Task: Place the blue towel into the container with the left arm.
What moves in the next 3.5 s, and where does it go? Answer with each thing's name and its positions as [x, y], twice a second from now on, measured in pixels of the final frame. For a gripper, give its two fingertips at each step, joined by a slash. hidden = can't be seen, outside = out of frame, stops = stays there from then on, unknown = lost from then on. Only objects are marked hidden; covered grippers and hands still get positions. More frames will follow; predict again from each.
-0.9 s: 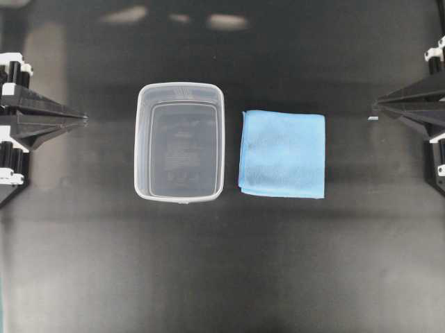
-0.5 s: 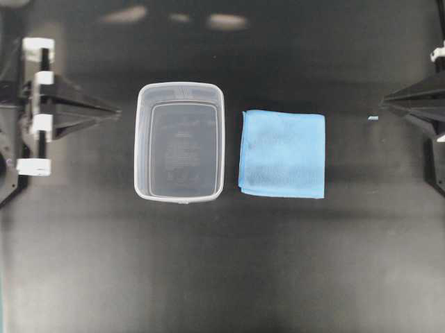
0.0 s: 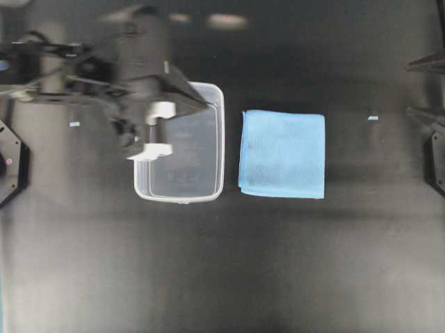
blue towel: [282, 154] [282, 154] [282, 154] [283, 154] [281, 148] [255, 119] [191, 128] [189, 133]
robot's left gripper: [205, 99]/[205, 105] [282, 88]/[283, 140] [291, 124]/[290, 168] [284, 145]/[283, 169] [294, 143]/[293, 150] [231, 98]/[231, 107] [179, 118]/[178, 125] [176, 125]/[176, 132]
robot's right gripper: [414, 117]/[410, 62] [422, 119]/[417, 59] [426, 118]/[421, 58] [426, 118]/[421, 58] [426, 118]/[420, 59] [425, 119]/[419, 60] [421, 121]/[416, 63] [421, 121]/[415, 63]

